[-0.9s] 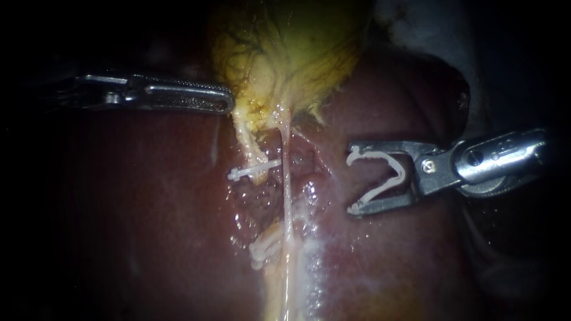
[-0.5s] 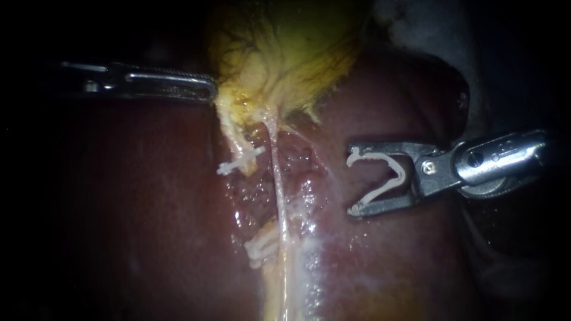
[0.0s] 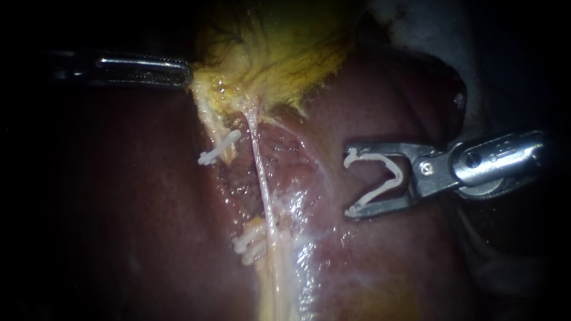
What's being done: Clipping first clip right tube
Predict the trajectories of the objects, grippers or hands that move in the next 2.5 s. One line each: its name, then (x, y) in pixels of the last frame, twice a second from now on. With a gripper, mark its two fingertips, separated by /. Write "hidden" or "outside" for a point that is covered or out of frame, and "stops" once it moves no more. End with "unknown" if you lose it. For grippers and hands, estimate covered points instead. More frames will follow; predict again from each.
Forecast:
white surgical clip: (373, 183) (338, 215) (304, 213) (279, 209) (275, 234) (272, 249)
right gripper: (346, 150)/(345, 214) (310, 192)/(315, 245) (279, 194)/(283, 242) (256, 197)/(259, 235) (247, 226)/(257, 260) (241, 243)/(255, 276)

